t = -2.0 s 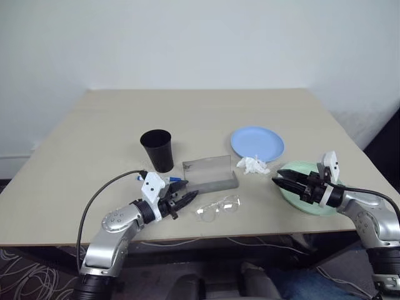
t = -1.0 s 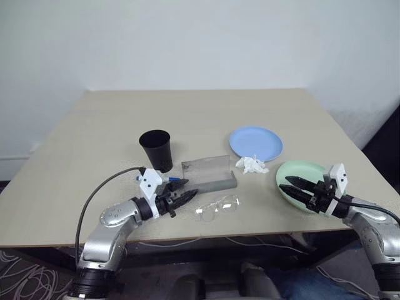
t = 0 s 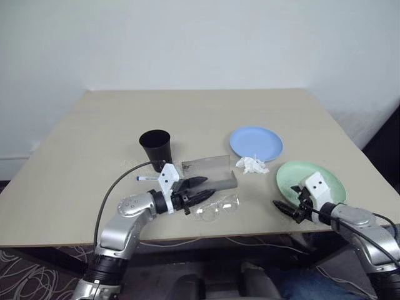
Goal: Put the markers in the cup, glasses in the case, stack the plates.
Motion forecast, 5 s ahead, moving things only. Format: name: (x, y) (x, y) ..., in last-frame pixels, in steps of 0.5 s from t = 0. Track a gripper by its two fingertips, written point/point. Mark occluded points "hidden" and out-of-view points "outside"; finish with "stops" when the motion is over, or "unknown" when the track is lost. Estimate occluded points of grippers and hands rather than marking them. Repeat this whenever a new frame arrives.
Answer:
green plate: (311, 187) (323, 191) (322, 186) (321, 185) (323, 184) (326, 181) (334, 164) (283, 126) (257, 141) stops
right gripper: (291, 187)/(273, 201) (288, 184)/(268, 194) (296, 181)/(287, 188) (296, 177)/(283, 184) (298, 175)/(287, 183) (301, 174)/(294, 182) (307, 164)/(302, 171) (270, 136)/(264, 143) (250, 134)/(244, 148) (258, 145)/(249, 163) (252, 154)/(242, 170)

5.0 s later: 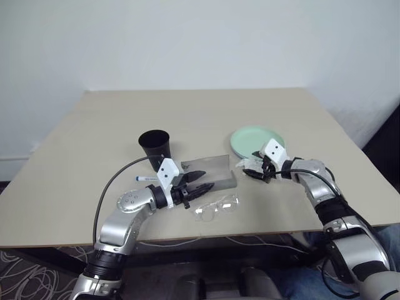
crumpled white tissue: (252, 166) (251, 168) (249, 157) (252, 145) (254, 151) stops
left gripper: (206, 172)/(215, 184) (206, 172)/(214, 184) (206, 172)/(214, 184) (206, 172)/(214, 184) (205, 176)/(212, 188) (205, 182)/(210, 195) (209, 187)/(210, 200) (216, 191)/(216, 204) (218, 194)/(218, 204) stops
right gripper: (252, 154)/(242, 170) (251, 162)/(246, 168) (251, 151)/(248, 154) (256, 139)/(253, 143) (257, 144)/(250, 154) (256, 157)/(246, 171) (255, 166)/(244, 183) (257, 172)/(243, 187) (256, 172)/(242, 187) (255, 172)/(241, 188) (257, 176)/(246, 194)

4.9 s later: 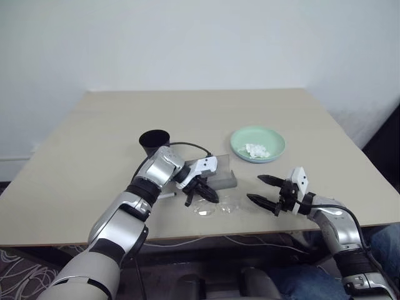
clear eyeglasses: (217, 206) (216, 202) (219, 167) (216, 174) (214, 180) (212, 183) (212, 183) (212, 183) (212, 183) hidden hidden
gray glasses case: (209, 175) (209, 175) (209, 175) (210, 176) (211, 176) (212, 177) (212, 178) (212, 180) (212, 181) (212, 185) (212, 186)
left gripper: (219, 198)/(219, 202) (218, 194)/(218, 199) (220, 164)/(220, 168) (216, 170)/(216, 174) (212, 177)/(212, 181) (211, 176)/(211, 180) (218, 151)/(218, 156) (215, 153)/(215, 159) (210, 163)/(210, 168) (204, 176)/(204, 179) (186, 175)/(185, 179)
right gripper: (257, 176)/(246, 194) (257, 176)/(246, 194) (259, 176)/(248, 194) (257, 177)/(245, 194) (254, 178)/(243, 195) (252, 178)/(241, 195) (252, 178)/(241, 195) (252, 174)/(240, 192) (251, 168)/(239, 188) (246, 166)/(235, 186) (242, 170)/(232, 190)

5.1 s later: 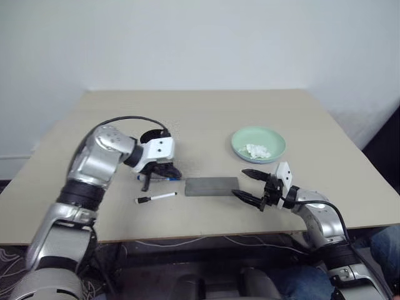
white marker with black cap: (156, 197) (156, 197) (156, 197) (158, 195) (171, 145) (164, 117) (160, 119) (161, 128) (161, 153) stops
left gripper: (182, 174)/(181, 178) (159, 184)/(157, 200) (163, 190)/(162, 205) (164, 192)/(164, 198) (174, 139)/(176, 143) (165, 110)/(169, 112) (159, 110)/(164, 111) (160, 109)/(168, 111) (155, 103)/(172, 111) (154, 103)/(164, 120) (153, 156)/(150, 176)
right gripper: (241, 171)/(231, 191) (239, 170)/(229, 191) (239, 173)/(229, 192) (239, 173)/(229, 192) (239, 172)/(229, 192) (239, 171)/(229, 191) (239, 169)/(228, 189) (239, 167)/(228, 186) (237, 166)/(227, 186) stops

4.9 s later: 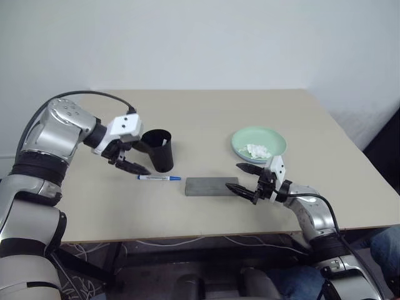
white marker with blue cap: (159, 178) (159, 178) (159, 178) (159, 178) (159, 179) (159, 178) (159, 177) (159, 177) (159, 178) (159, 181) (159, 186)
left gripper: (154, 153)/(151, 174) (152, 166)/(149, 185) (156, 170)/(154, 187) (159, 173)/(157, 190) (160, 176)/(159, 194) (160, 176)/(158, 193) (161, 174)/(159, 191) (161, 171)/(159, 189) (160, 173)/(157, 192) (160, 178)/(156, 197) (159, 181)/(154, 200)

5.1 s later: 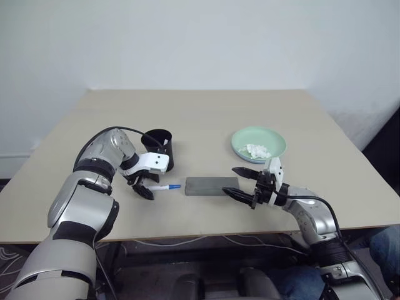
white marker with blue cap: (159, 187) (158, 189) (164, 185) (170, 180) (171, 140) (165, 90) (161, 101) (157, 112) (166, 148) (163, 150) (162, 150)
left gripper: (159, 182)/(153, 200) (157, 185)/(151, 202) (163, 182)/(159, 195) (170, 178)/(168, 187) (170, 140)/(172, 146) (163, 92)/(168, 96) (158, 103)/(164, 105) (156, 114)/(162, 115) (152, 115)/(168, 119) (150, 130)/(170, 137) (149, 150)/(168, 158)
right gripper: (231, 169)/(222, 188) (232, 169)/(222, 188) (232, 169)/(223, 188) (233, 168)/(223, 188) (233, 164)/(224, 185) (233, 162)/(225, 183) (233, 161)/(224, 182) (231, 159)/(223, 181) (231, 159)/(222, 181) (242, 160)/(232, 180) (256, 161)/(246, 179)

